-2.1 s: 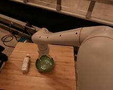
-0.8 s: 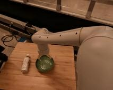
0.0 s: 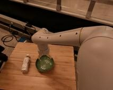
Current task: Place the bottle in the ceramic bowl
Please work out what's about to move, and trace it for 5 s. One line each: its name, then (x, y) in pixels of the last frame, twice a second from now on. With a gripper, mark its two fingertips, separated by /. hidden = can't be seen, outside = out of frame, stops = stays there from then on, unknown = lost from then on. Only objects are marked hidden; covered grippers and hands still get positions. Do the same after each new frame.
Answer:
robot's right gripper: (39, 59)/(50, 58) (31, 56)/(42, 54) (28, 55)/(39, 53) (25, 56)/(36, 52) (18, 58)/(29, 54) (18, 58)/(29, 54) (16, 63)/(27, 58) (14, 66)/(24, 61) (17, 63)/(28, 58) (19, 63)/(29, 59) (18, 64)/(29, 60)

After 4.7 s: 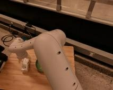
white plastic bottle: (26, 64) (26, 64) (26, 65) (26, 64) (26, 64) (23, 62) (21, 57) (20, 55) (27, 57) (35, 59) (38, 60)
robot's right gripper: (19, 63)/(29, 59) (18, 65)/(28, 61) (19, 65)/(29, 60) (21, 64)/(30, 60) (23, 64)/(29, 62) (21, 60)/(22, 60) (18, 52)/(19, 52) (18, 52)/(19, 52) (27, 52)/(28, 52) (37, 55)/(38, 55) (34, 56)/(41, 55)

